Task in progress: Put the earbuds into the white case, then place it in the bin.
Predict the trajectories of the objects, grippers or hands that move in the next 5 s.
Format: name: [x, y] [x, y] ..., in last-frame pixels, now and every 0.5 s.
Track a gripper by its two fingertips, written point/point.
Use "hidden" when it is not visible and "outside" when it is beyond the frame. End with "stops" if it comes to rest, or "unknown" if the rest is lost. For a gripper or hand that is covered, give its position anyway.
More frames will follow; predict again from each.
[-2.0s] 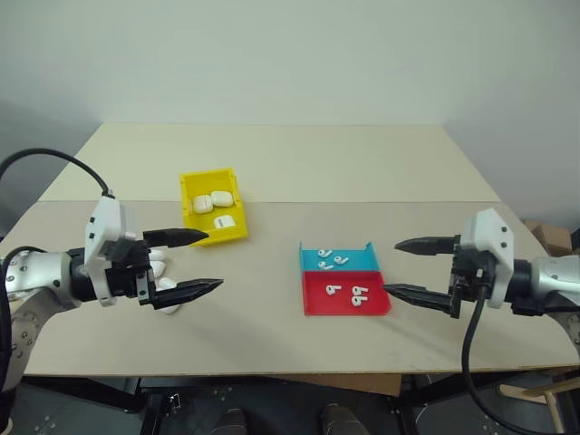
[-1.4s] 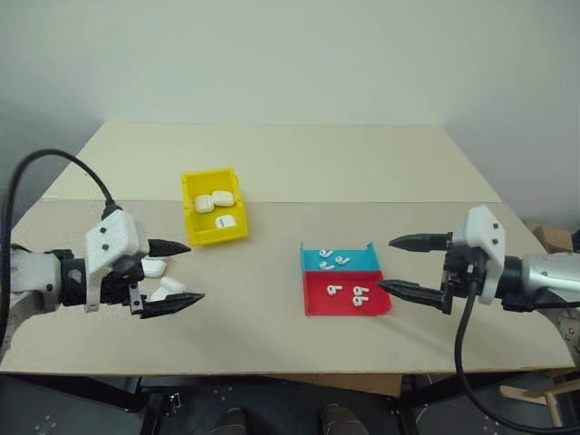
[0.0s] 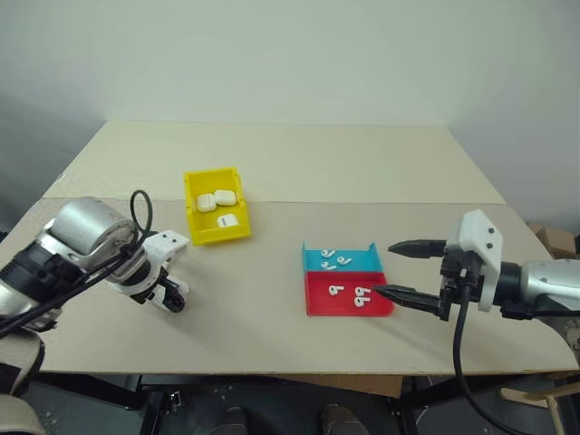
white earbud charging case: [171, 294] [182, 253] [199, 200] [254, 227] [254, 237] [253, 237] [253, 237] [253, 240] [269, 227] [285, 220] [284, 221]
white earbud: [333, 289] [333, 289] [333, 289] [333, 289] [333, 289] [333, 289] [333, 289] [330, 276] [328, 192] [295, 196] [291, 208]
left gripper: [167, 280]/[179, 306] [176, 246]/[194, 269] [191, 200]/[219, 217] [250, 220]/[272, 255] [251, 227]/[272, 266] [250, 227]/[271, 266] [249, 227]/[270, 266] [250, 228]/[272, 269] [264, 218]/[285, 257] [282, 214]/[300, 250] [281, 214]/[300, 250]
right gripper: [387, 249]/[372, 288] [387, 247]/[372, 286] [383, 248]/[370, 288] [346, 271]/[340, 296] [345, 282]/[343, 300] [340, 284]/[339, 297] [336, 285]/[335, 295] [329, 273]/[329, 279] [324, 188]/[319, 197] [292, 191]/[286, 201] [292, 198]/[284, 214]

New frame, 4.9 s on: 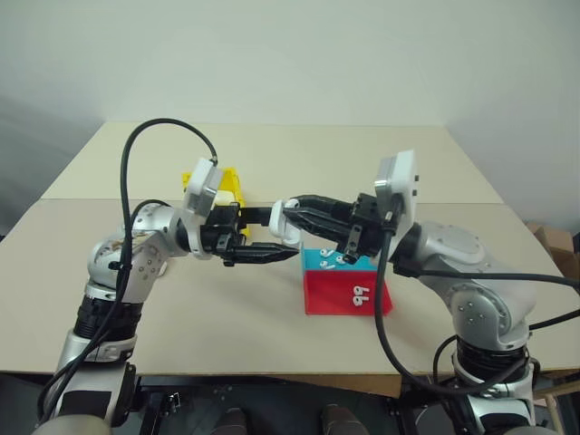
white earbud charging case: [285, 221] [280, 220] [263, 223] [251, 225] [250, 226] [249, 227] [253, 225] [273, 214] [292, 206] [303, 214] [314, 222]
white earbud: [291, 206] [287, 213] [269, 215] [257, 218] [256, 218] [256, 219] [260, 217] [280, 207] [296, 197] hidden hidden
white earbud: [341, 260] [341, 260] [341, 260] [340, 260] [338, 260] [336, 259] [337, 245] [331, 195] [298, 213] [308, 220] [319, 228]
left gripper: [282, 215]/[300, 251] [276, 213]/[296, 248] [259, 215]/[280, 250] [247, 217]/[270, 253] [246, 218]/[269, 254] [245, 219]/[267, 256] [249, 217]/[271, 253] [269, 207]/[290, 241] [288, 200]/[308, 232] [298, 206]/[318, 236] [308, 212]/[328, 240]
right gripper: [289, 199]/[283, 210] [306, 200]/[294, 230] [327, 231]/[321, 250] [338, 251]/[337, 263] [337, 253]/[336, 263] [336, 255]/[335, 264] [337, 241]/[335, 249] [329, 190]/[326, 199] [293, 200]/[291, 207] [292, 206]/[291, 212] [292, 211]/[292, 217]

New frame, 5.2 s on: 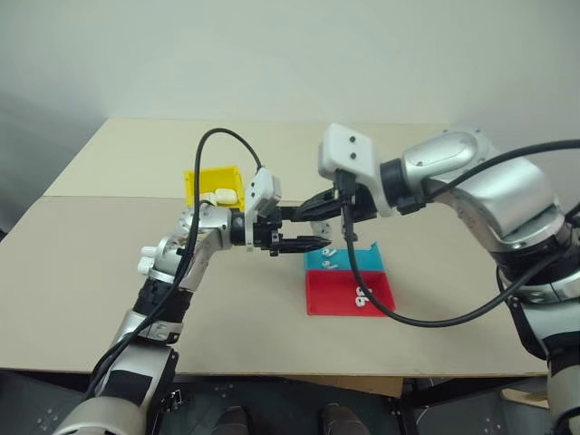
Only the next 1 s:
white earbud charging case: [318, 225] [293, 197] [231, 169]
left gripper: [312, 214]/[332, 242] [286, 189]/[305, 215] [222, 172]/[242, 175]
right gripper: [292, 213]/[292, 219] [323, 208]/[323, 212] [333, 194]/[333, 198]

